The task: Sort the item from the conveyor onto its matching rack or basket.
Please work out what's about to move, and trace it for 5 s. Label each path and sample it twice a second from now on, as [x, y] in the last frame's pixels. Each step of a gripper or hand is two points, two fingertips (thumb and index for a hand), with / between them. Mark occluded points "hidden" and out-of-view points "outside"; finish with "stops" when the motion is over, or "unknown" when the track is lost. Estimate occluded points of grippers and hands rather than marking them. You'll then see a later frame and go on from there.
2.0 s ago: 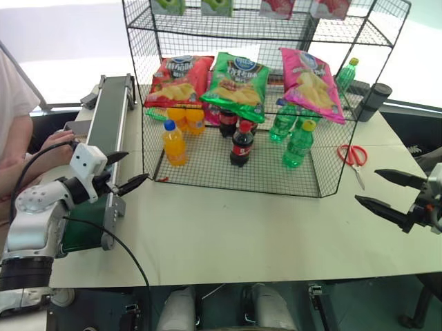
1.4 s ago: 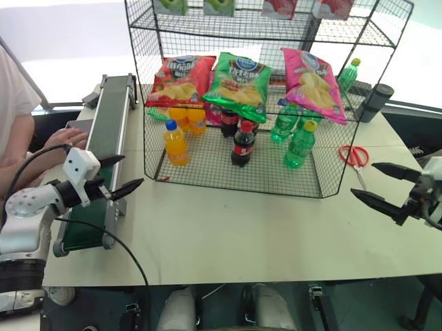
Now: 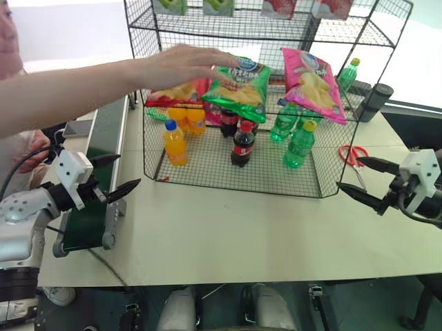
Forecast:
pink chip bag: [311, 85] [311, 85] [295, 88] [164, 75] [142, 82] [119, 88] [110, 96] [106, 107] [105, 119] [101, 133] [96, 149]
left gripper: [121, 155]/[141, 179] [123, 154]/[143, 177] [125, 155]/[146, 178] [127, 154]/[147, 178] [120, 162]/[142, 184] [113, 169]/[137, 190] [106, 173]/[131, 194] [85, 181]/[115, 201] [54, 188]/[87, 212] [56, 180]/[86, 204] [65, 177]/[92, 201]
right gripper: [356, 158]/[336, 182] [358, 159]/[338, 184] [355, 158]/[335, 182] [352, 155]/[332, 179] [330, 154]/[314, 180] [309, 153]/[297, 181] [271, 149]/[264, 182] [240, 172]/[239, 205] [236, 170]/[234, 201] [234, 173]/[233, 203] [237, 173]/[234, 204]
hand on the left: [39, 132]/[50, 146] outside [41, 140]/[50, 158] [36, 138]/[46, 158] [23, 154]/[34, 174] [10, 171]/[22, 190] outside outside outside outside outside
hand on the right: [225, 77]/[235, 58] [281, 64]/[298, 51] [271, 65]/[283, 55] [147, 18]/[158, 7] [139, 45]/[148, 37] [131, 73]/[139, 67] [68, 94]/[77, 86] [61, 135]/[71, 132] [73, 132]/[86, 130] [70, 126]/[81, 122] [68, 126]/[79, 124]

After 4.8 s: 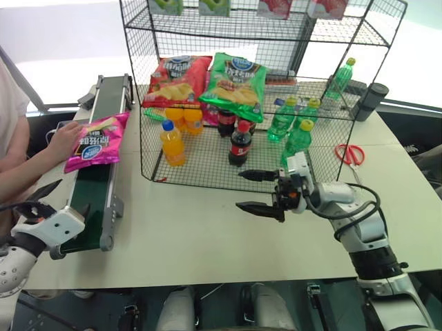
pink chip bag: [97, 143] [95, 159] [93, 175] [89, 175] [95, 169] [128, 168] [181, 174] [206, 176] [210, 176] [243, 169] [363, 80]
left gripper: [62, 179]/[90, 203] [70, 174]/[95, 199] [73, 174]/[96, 195] [82, 184]/[90, 188] [93, 174]/[97, 176] [127, 170]/[132, 171] [170, 173]/[174, 175] [190, 175]/[195, 178] [194, 175]/[199, 179] [188, 175]/[190, 187] [200, 143]/[211, 163]
right gripper: [238, 174]/[235, 204] [236, 172]/[233, 203] [238, 169]/[235, 200] [240, 163]/[235, 195] [242, 165]/[238, 195] [244, 172]/[242, 199] [253, 176]/[248, 202] [254, 183]/[247, 207] [249, 190]/[244, 201] [269, 189]/[267, 192] [360, 117]/[356, 121]

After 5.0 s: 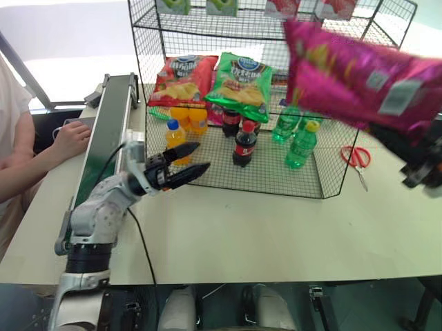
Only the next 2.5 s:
pink chip bag: [363, 80] [327, 85] [320, 75] [320, 81] [321, 85] [319, 88]
left gripper: [200, 143]/[211, 163] [212, 134]/[228, 157] [217, 137]/[235, 161] [215, 139]/[233, 161] [218, 141]/[237, 165] [209, 148]/[227, 173]
right gripper: [360, 117]/[356, 121] [356, 86]/[354, 92] [352, 78]/[345, 92] [356, 77]/[338, 99] [354, 78]/[326, 110] [341, 83]/[313, 117]

